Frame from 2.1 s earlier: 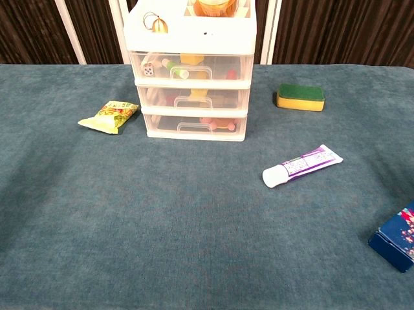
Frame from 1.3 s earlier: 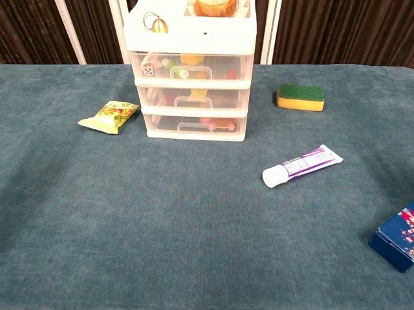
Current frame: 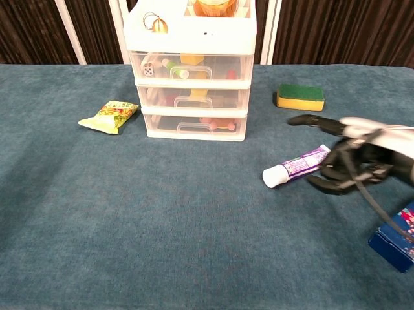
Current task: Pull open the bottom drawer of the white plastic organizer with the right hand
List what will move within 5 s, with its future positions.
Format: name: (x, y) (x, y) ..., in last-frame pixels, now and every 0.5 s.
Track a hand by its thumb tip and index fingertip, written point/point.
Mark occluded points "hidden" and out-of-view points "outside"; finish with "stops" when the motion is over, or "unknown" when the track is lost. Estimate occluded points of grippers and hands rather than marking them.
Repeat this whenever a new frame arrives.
clear plastic drawer: (193, 96) (193, 96) (193, 96) (193, 96) (193, 96) (193, 96) (193, 96) (193, 96) (191, 96) (188, 98) (185, 103)
small yellow packet: (198, 95) (198, 95) (198, 95) (198, 95) (198, 95) (198, 95) (198, 95) (198, 95) (196, 95) (192, 98) (189, 104)
right robot hand: (309, 178)/(289, 121) (237, 164)/(232, 119) (206, 154)/(207, 117) (190, 141)/(195, 110) (180, 131)/(184, 103) (175, 133)/(180, 104) (172, 133)/(177, 105) (171, 133)/(176, 105) (168, 134)/(175, 105) (165, 138)/(170, 108) (164, 147)/(166, 116)

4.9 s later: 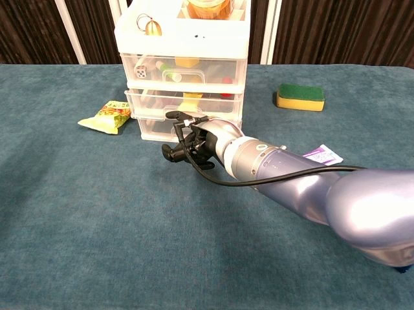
clear plastic drawer: (185, 102) (184, 105) (184, 105) (184, 105) (184, 105) (184, 106) (183, 107) (182, 111) (181, 114) (181, 116) (180, 118)
small yellow packet: (190, 103) (189, 107) (189, 107) (189, 107) (189, 107) (189, 107) (189, 108) (189, 112) (188, 116) (187, 118) (185, 120)
right robot hand: (164, 146)/(167, 115) (165, 152)/(164, 119) (179, 154)/(175, 121) (182, 132)/(174, 94) (188, 130)/(180, 92) (190, 132)/(182, 98) (186, 135)/(177, 103) (184, 136)/(174, 108) (186, 142)/(175, 116) (185, 144)/(174, 118) (183, 145)/(172, 120)

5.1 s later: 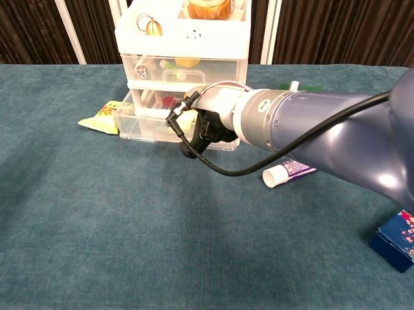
clear plastic drawer: (180, 118) (179, 122) (178, 127) stops
small yellow packet: (185, 120) (184, 125) (182, 131) (180, 133) stops
right robot hand: (182, 145)/(172, 121) (184, 151)/(168, 130) (184, 158)/(168, 138) (184, 160)/(168, 139) (181, 128)/(168, 99) (186, 115)/(158, 70) (200, 112)/(152, 72) (201, 126)/(145, 95) (202, 135)/(149, 115) (199, 140)/(157, 127) (197, 141)/(165, 130)

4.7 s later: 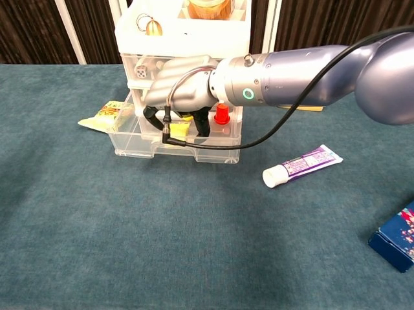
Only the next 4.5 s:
small yellow packet: (177, 134) (179, 135) (182, 135) (180, 127) (191, 96) (243, 73) (289, 98) (284, 132) (278, 150) (278, 150)
right robot hand: (197, 141)/(162, 129) (197, 141)/(167, 130) (195, 142)/(171, 133) (190, 135)/(170, 124) (202, 104)/(180, 87) (256, 80)/(233, 60) (299, 105)/(279, 88) (297, 136)/(270, 118) (316, 129)/(275, 98) (358, 92)/(311, 39)

